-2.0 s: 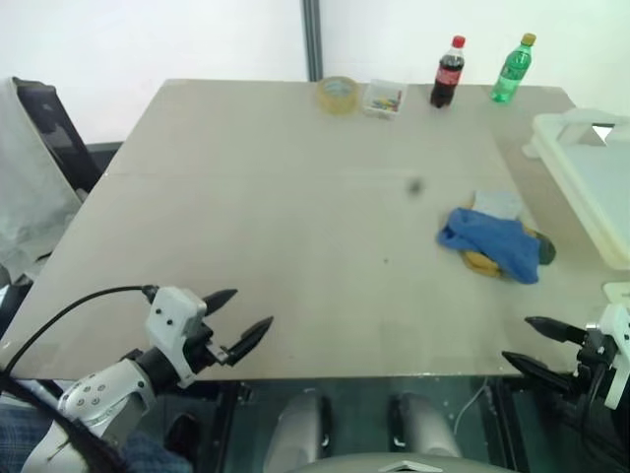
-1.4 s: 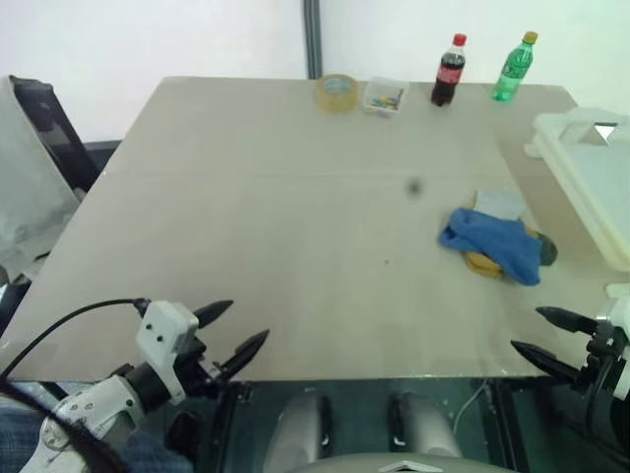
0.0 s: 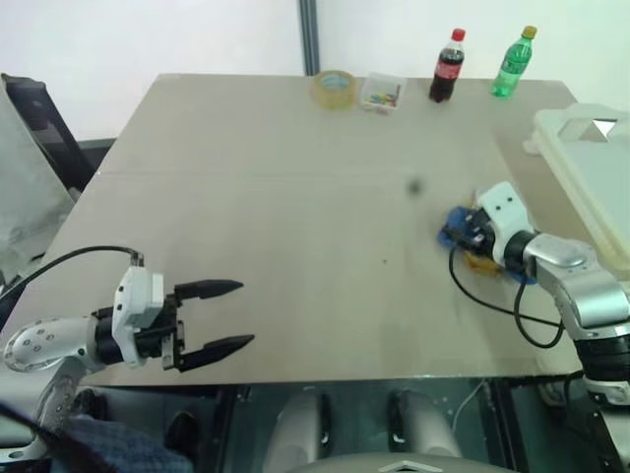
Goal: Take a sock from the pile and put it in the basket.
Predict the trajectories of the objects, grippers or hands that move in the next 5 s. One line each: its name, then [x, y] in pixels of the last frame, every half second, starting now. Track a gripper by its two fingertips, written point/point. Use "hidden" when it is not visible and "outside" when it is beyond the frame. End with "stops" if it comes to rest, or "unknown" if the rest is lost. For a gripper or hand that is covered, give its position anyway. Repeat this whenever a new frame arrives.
blue sock: [491, 242] [465, 246] [381, 275] [345, 282] stops
right gripper: [464, 217]/[446, 232] [436, 227]/[433, 231] [348, 264]/[344, 270] [339, 268]/[333, 282] [422, 225]/[406, 257] [445, 233]/[432, 257] [447, 236]/[444, 243] [439, 236]/[434, 244] [441, 231]/[431, 247] [450, 230]/[445, 243] [447, 231]/[440, 246]

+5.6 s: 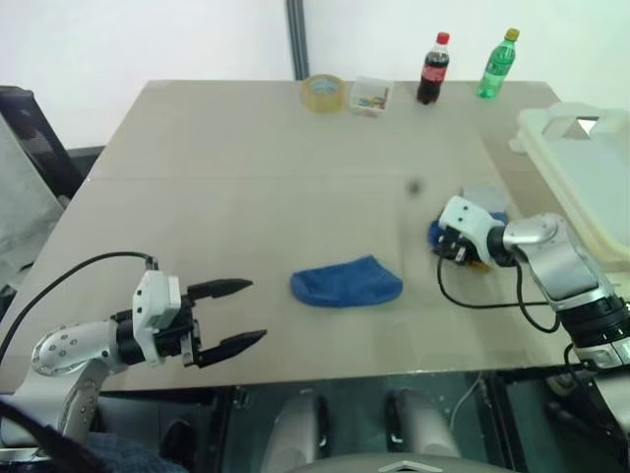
blue sock: [475, 235] [476, 233] [463, 230] [452, 226] [463, 231] [466, 234] [448, 231] [369, 230] [327, 233] stops
left gripper: [253, 283]/[267, 331] [253, 282]/[267, 330] [253, 281]/[267, 329] [254, 279]/[268, 326] [253, 280]/[268, 327] [253, 280]/[268, 327] [252, 278]/[267, 325] [252, 279]/[267, 327] [247, 277]/[264, 321] [239, 239]/[263, 273] [262, 216]/[286, 233]
right gripper: [443, 232]/[434, 249] [441, 229]/[432, 246] [420, 227]/[415, 233] [401, 218]/[396, 227] [419, 217]/[412, 233] [426, 216]/[419, 235] [408, 220]/[404, 228] [335, 217]/[332, 225] [305, 215]/[299, 232] [347, 207]/[335, 229] [361, 240]/[357, 243]

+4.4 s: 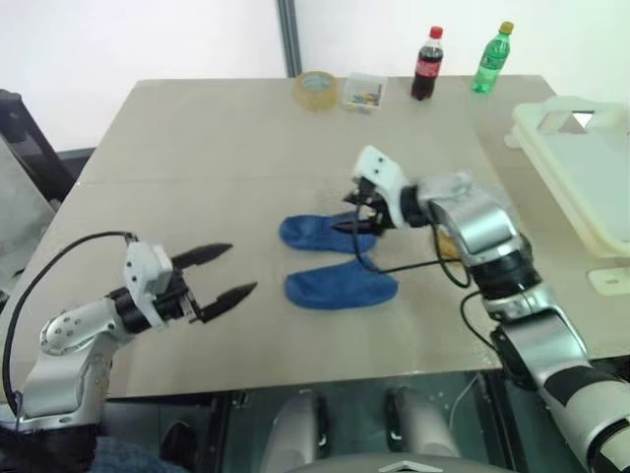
blue sock: [328, 233] [327, 233] [321, 232] [321, 232] [323, 231] [331, 234] [341, 263] [344, 278] [343, 282] stops
left gripper: [233, 245]/[258, 283] [260, 215]/[283, 232] [271, 222]/[294, 237] [274, 222]/[294, 236] [277, 230]/[280, 233] [277, 240]/[281, 244] [289, 265]/[293, 269] [293, 282]/[298, 286] stops
right gripper: [344, 199]/[330, 226] [360, 240]/[356, 243] [364, 240]/[361, 243] [365, 241]/[362, 244] [370, 238]/[367, 242] [389, 233]/[386, 237] [397, 265]/[393, 269] [397, 278]/[394, 282] [399, 272]/[391, 280] [389, 264]/[374, 283] [365, 265]/[353, 290]

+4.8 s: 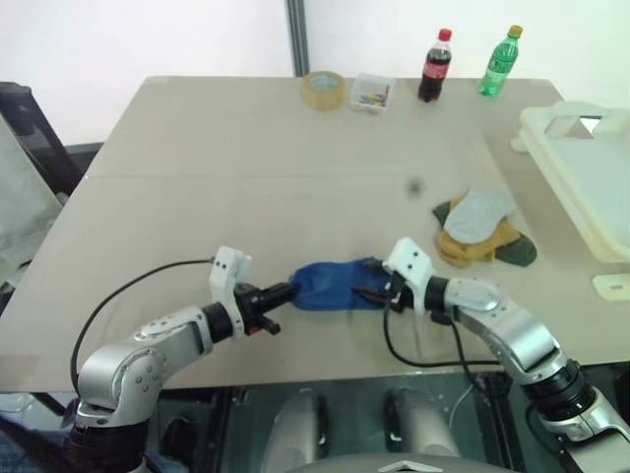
blue sock: [348, 287] [348, 287] [349, 286] [360, 282] [381, 278] [395, 279] [405, 282] [409, 283] [410, 278] [428, 259] [445, 240]
blue sock: [345, 285] [346, 285] [348, 284] [357, 279] [378, 274] [394, 276] [404, 279] [409, 280] [410, 276] [428, 257] [445, 238]
left gripper: [295, 284]/[300, 288] [289, 280]/[301, 285] [307, 280]/[312, 284] [328, 251]/[330, 256] [348, 249]/[349, 254] [367, 245]/[369, 250] [387, 246]/[390, 251] [399, 254]/[402, 259] [394, 253]/[397, 260] [390, 249]/[397, 268] [386, 246]/[396, 276]
right gripper: [365, 264]/[351, 289] [365, 266]/[354, 292] [366, 267]/[356, 292] [368, 267]/[358, 292] [396, 262]/[386, 286] [444, 263]/[422, 289] [457, 261]/[426, 283] [436, 267]/[403, 280] [441, 282]/[412, 288] [451, 266]/[433, 271] [461, 250]/[454, 254]

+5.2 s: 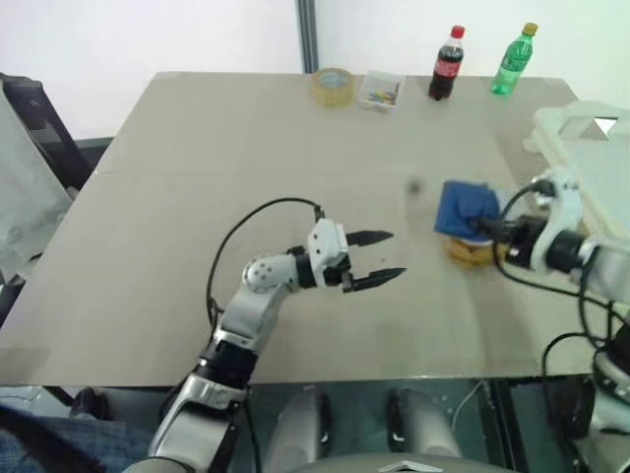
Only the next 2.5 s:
blue sock: [467, 210] [595, 159] [616, 193] [617, 195] hidden [609, 199]
blue sock: [467, 208] [595, 157] [616, 191] [617, 194] hidden [609, 197]
left gripper: [394, 235]/[407, 268] [424, 186]/[443, 218] [424, 180]/[443, 210] [424, 182]/[444, 211] [421, 186]/[441, 213] [350, 237]/[371, 260]
right gripper: [474, 221]/[470, 225] [600, 166]/[597, 170] [619, 183]/[616, 189] [625, 178]/[628, 204] [568, 153]/[555, 161] [522, 244]/[495, 261]

